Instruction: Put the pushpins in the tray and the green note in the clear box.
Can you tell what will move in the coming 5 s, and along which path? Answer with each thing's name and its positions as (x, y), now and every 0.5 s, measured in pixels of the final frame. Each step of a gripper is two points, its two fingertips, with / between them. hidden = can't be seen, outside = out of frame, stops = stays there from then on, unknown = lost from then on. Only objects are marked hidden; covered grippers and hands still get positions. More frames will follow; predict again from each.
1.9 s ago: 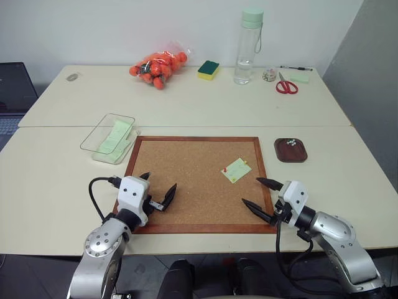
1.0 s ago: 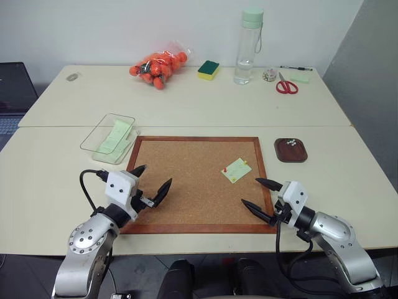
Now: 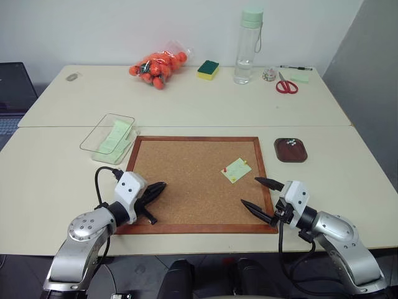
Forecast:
left gripper: (165, 183)/(167, 184) (173, 184)/(174, 186) (174, 184)/(176, 186) (175, 184)/(176, 186) stops
right gripper: (254, 178)/(241, 199) (252, 166)/(238, 184) (248, 159)/(234, 175) (244, 156)/(231, 168) (243, 159)/(239, 163) (246, 156)/(239, 161) (248, 157)/(240, 164) (245, 160)/(244, 162) (246, 155)/(244, 157) (257, 146)/(255, 148) (285, 146)/(283, 148)

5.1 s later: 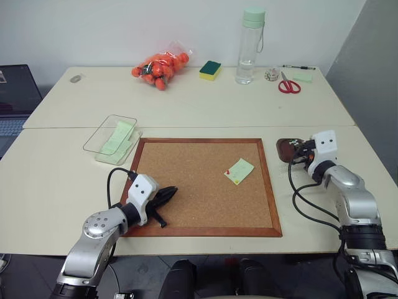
yellow pushpin: (237, 182) (237, 182) (237, 182) (237, 182) hidden hidden hidden hidden hidden (298, 149) (298, 149)
right gripper: (291, 146)/(290, 148) (277, 151)/(271, 157) (262, 158)/(250, 170) (246, 164)/(229, 182) (242, 171)/(233, 180) (236, 176)/(234, 179) (239, 173)/(238, 174) (258, 163)/(255, 166) (282, 154)/(277, 158) (303, 144)/(291, 149) (279, 151)/(265, 160)

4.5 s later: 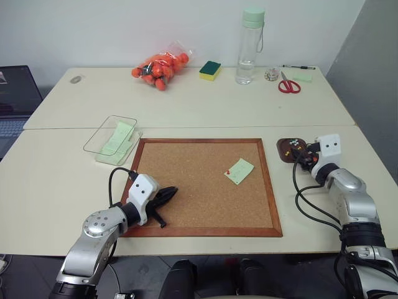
green paper note: (239, 171) (239, 171) (239, 171) (239, 171) (239, 171) (239, 171) (241, 163) (239, 162) (237, 161) (233, 161) (231, 161)
left gripper: (177, 187)/(178, 189) (177, 187)/(178, 189) (177, 187)/(178, 189) (177, 187)/(178, 189) (177, 187)/(178, 189) (177, 187)/(178, 189) (178, 188)/(179, 189) (182, 171)/(187, 181) (187, 155)/(195, 172) (193, 140)/(204, 168) (221, 149)/(219, 178)
right gripper: (303, 144)/(291, 149) (279, 151)/(265, 160) (254, 157)/(238, 171) (234, 163)/(218, 179) (229, 166)/(224, 171) (227, 168)/(226, 170) (229, 156)/(228, 158) (227, 157)/(225, 159) (224, 157)/(223, 160) (221, 158)/(220, 160) (218, 159)/(218, 163)

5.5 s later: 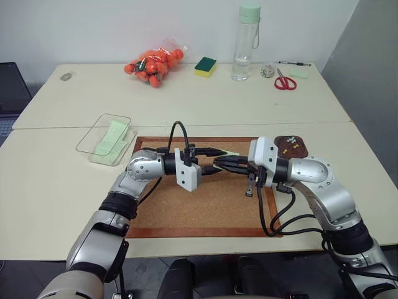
green paper note: (226, 161) (225, 164) (222, 164) (212, 168) (211, 163) (203, 152) (173, 130) (142, 124) (111, 119) (100, 120) (107, 130)
left gripper: (228, 153)/(225, 168) (226, 158)/(226, 161) (226, 161)/(226, 162) (216, 164)/(216, 166) (215, 161)/(215, 162) (205, 151)/(205, 152) (174, 130)/(176, 132) (145, 127)/(146, 129) (115, 124)/(117, 127) (99, 124)/(108, 126) (93, 126)/(117, 128)
right gripper: (214, 159)/(213, 162) (215, 154)/(213, 156) (217, 144)/(216, 146) (270, 123)/(269, 126) (287, 140)/(285, 141) (288, 131)/(275, 142) (267, 133)/(250, 153) (237, 132)/(222, 154) (208, 130)/(195, 156) (197, 129)/(185, 156) (198, 128)/(186, 156)

